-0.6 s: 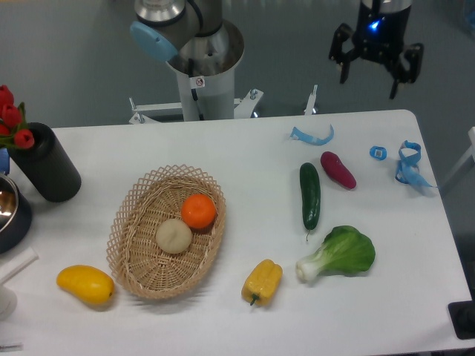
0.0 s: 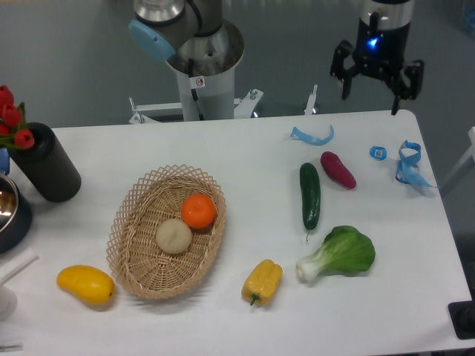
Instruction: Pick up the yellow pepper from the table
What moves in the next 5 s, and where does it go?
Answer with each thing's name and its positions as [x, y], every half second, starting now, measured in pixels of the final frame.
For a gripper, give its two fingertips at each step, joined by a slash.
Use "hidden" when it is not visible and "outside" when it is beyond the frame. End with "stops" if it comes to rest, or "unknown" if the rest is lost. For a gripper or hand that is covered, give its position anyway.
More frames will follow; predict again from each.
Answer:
yellow pepper: [262, 282] [262, 282] [262, 282] [262, 282] [262, 282] [262, 282] [262, 282] [261, 282] [260, 282] [282, 271] [320, 241]
gripper: [391, 110]/[346, 96] [379, 145]/[333, 133] [359, 204]/[313, 192] [338, 253]/[295, 235] [315, 272]/[275, 252] [295, 283]/[258, 261] [286, 286]/[250, 264] [282, 287]/[247, 265] [272, 284]/[256, 274] [283, 288]/[270, 280] [336, 243]/[322, 236]

